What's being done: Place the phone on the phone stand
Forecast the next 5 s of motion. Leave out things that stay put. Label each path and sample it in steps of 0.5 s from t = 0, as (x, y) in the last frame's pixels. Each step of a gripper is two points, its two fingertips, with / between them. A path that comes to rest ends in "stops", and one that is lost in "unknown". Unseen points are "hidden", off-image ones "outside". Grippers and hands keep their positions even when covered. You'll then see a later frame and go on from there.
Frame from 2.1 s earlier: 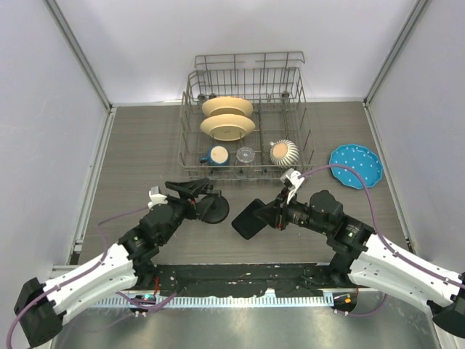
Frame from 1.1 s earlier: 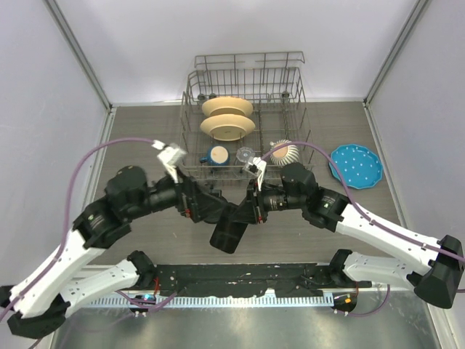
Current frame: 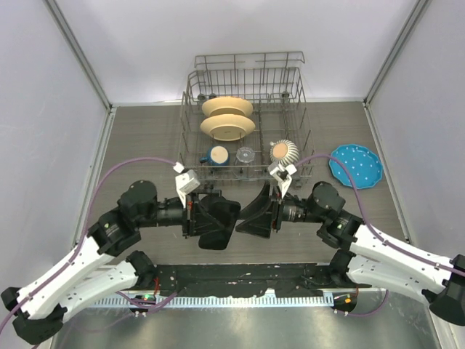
black phone: (219, 225) (220, 210) (228, 210) (229, 215) (229, 218) (221, 212) (198, 207) (169, 210) (170, 216) (188, 208) (208, 193)
black round-based phone stand: (213, 206) (213, 206) (213, 206) (213, 206) (213, 206) (213, 206) (213, 206) (213, 206) (211, 207) (213, 210) (218, 215)
robot's left gripper: (223, 223)/(223, 225) (226, 204)/(227, 206) (222, 187)/(230, 202) (222, 185)/(231, 198) (232, 192)/(234, 200) (229, 198)/(230, 200) (188, 185)/(191, 187) (162, 194)/(165, 195) (171, 200)/(173, 202) (188, 198)/(190, 200) (207, 177)/(209, 179)
robot's right gripper: (236, 228)/(235, 216) (218, 230)/(218, 225) (222, 228)/(222, 225) (224, 233)/(224, 230) (226, 238)/(226, 235) (219, 233)/(219, 230) (223, 211)/(233, 200) (215, 201)/(229, 194) (221, 193)/(226, 191) (227, 193)/(229, 192) (230, 199)/(232, 197)

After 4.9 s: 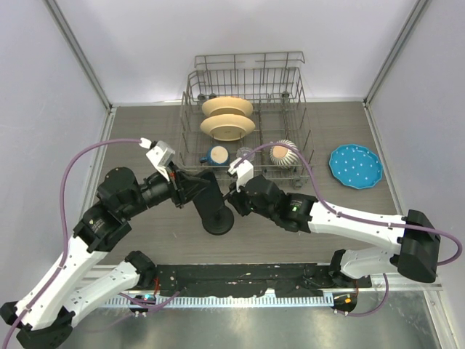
black phone: (208, 194) (205, 189) (200, 194) (219, 206) (222, 197) (220, 198) (229, 196) (240, 201) (238, 203) (220, 215) (218, 210)
black round-based phone stand: (218, 215) (218, 215) (218, 215) (217, 216) (217, 216) (217, 216) (217, 218) (215, 223) (214, 225) (214, 219) (213, 219)
robot's left gripper: (207, 179)/(209, 181) (201, 175)/(204, 177) (199, 180)/(201, 182) (222, 193)/(223, 196) (222, 183)/(223, 187) (218, 186)/(219, 190) (237, 184)/(237, 188) (245, 198)/(246, 202) (249, 200)/(249, 204) (222, 212)/(222, 216) (220, 201)/(220, 206)
robot's right gripper: (230, 199)/(232, 197) (232, 200)/(242, 192) (229, 203)/(238, 193) (230, 192)/(231, 191) (228, 194)/(232, 189) (226, 196)/(229, 192) (226, 196)/(227, 194) (227, 198)/(228, 196) (224, 197)/(225, 196) (224, 205)/(235, 194) (231, 189)/(240, 184)

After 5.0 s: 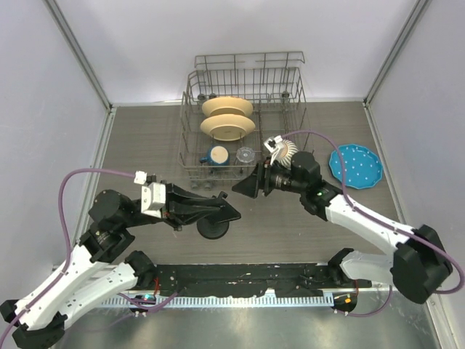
black phone: (218, 210) (224, 206) (227, 195) (229, 196) (235, 200) (227, 199) (211, 202) (200, 202) (208, 204) (158, 186) (161, 193)
black round-based phone stand: (213, 219) (213, 219) (213, 219) (213, 219) (213, 219) (212, 217) (210, 212) (201, 209) (198, 212) stops
robot's left gripper: (219, 202)/(220, 206) (227, 196)/(228, 200) (227, 185)/(228, 189) (229, 186)/(230, 191) (241, 202)/(241, 206) (238, 195)/(239, 199) (214, 198)/(215, 201) (203, 198)/(205, 201) (208, 197)/(210, 201) (146, 179)/(149, 182) (154, 186)/(157, 189)
robot's right gripper: (233, 189)/(242, 184) (223, 189)/(228, 189) (220, 193)/(223, 193) (219, 195)/(221, 195) (219, 195)/(220, 196) (219, 194)/(220, 195) (221, 192)/(222, 193) (226, 187)/(226, 187) (229, 194)/(236, 188) (209, 206)/(218, 193) (208, 198)/(216, 188)

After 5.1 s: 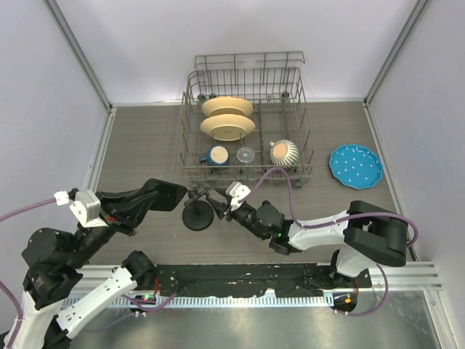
black phone: (162, 195) (166, 196) (174, 201) (195, 207) (218, 207) (218, 200) (218, 202) (211, 200) (201, 196) (207, 196) (203, 197)
black round-based phone stand: (198, 212) (198, 211) (198, 210) (199, 211) (200, 214) (202, 218) (205, 222) (205, 219) (205, 215) (208, 214) (204, 212)
robot's left gripper: (155, 187)/(158, 190) (158, 188)/(161, 192) (166, 190)/(169, 194) (207, 208)/(208, 213) (225, 206)/(225, 210) (225, 198)/(225, 201) (224, 197)/(224, 200) (209, 203)/(210, 207) (201, 188)/(204, 190) (209, 186)/(212, 188) (212, 189)/(216, 191)
robot's right gripper: (207, 197)/(215, 188) (204, 192)/(210, 186) (206, 189)/(208, 187) (207, 191)/(209, 189) (208, 189)/(210, 187) (210, 190)/(212, 188) (209, 192)/(210, 190) (208, 194)/(210, 192) (213, 190)/(216, 188) (221, 188)/(223, 187) (223, 192)/(225, 192)

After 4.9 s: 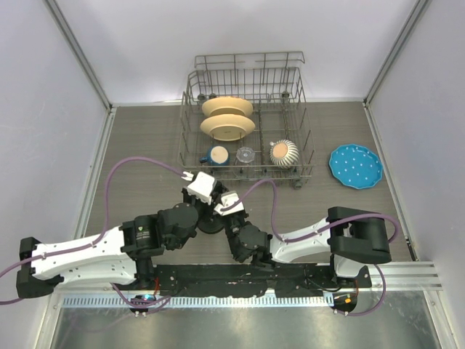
black phone: (211, 198) (183, 196) (192, 204) (204, 218) (207, 220) (223, 217) (242, 197) (246, 199) (248, 203) (249, 206) (245, 202)
black round-based phone stand: (210, 214) (191, 206) (198, 211) (205, 227) (203, 235) (214, 227) (232, 217) (235, 221) (237, 226) (237, 231) (234, 228)
robot's left gripper: (212, 189)/(216, 190) (189, 184)/(193, 185) (195, 199)/(198, 202) (203, 217)/(205, 220) (205, 218)/(206, 222) (215, 196)/(230, 220) (208, 190)/(226, 207) (209, 193)/(228, 205) (233, 204)/(238, 219) (237, 212)/(239, 219) (232, 216)/(233, 218)
robot's right gripper: (224, 190)/(225, 190) (215, 212)/(215, 212) (226, 199)/(239, 181) (210, 227)/(208, 205) (202, 226)/(201, 221) (216, 220)/(219, 211) (242, 204)/(246, 197) (248, 210)/(250, 203) (247, 212)/(250, 205) stops

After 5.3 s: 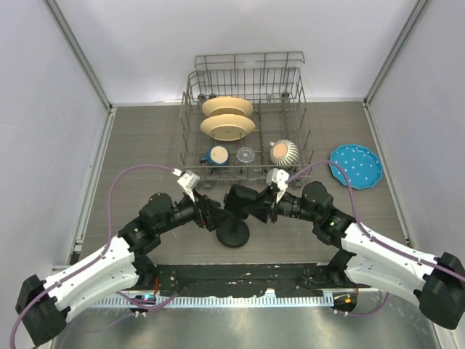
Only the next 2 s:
black round-based phone stand: (233, 226) (236, 219) stops
robot's left gripper: (220, 204)/(232, 214) (199, 185)/(215, 193) (211, 188)/(228, 202) (213, 191)/(228, 206) (189, 185)/(209, 198)
robot's right gripper: (243, 208)/(246, 201) (239, 201)/(242, 194) (239, 208)/(244, 194) (244, 211)/(253, 193) (282, 193)/(303, 186)

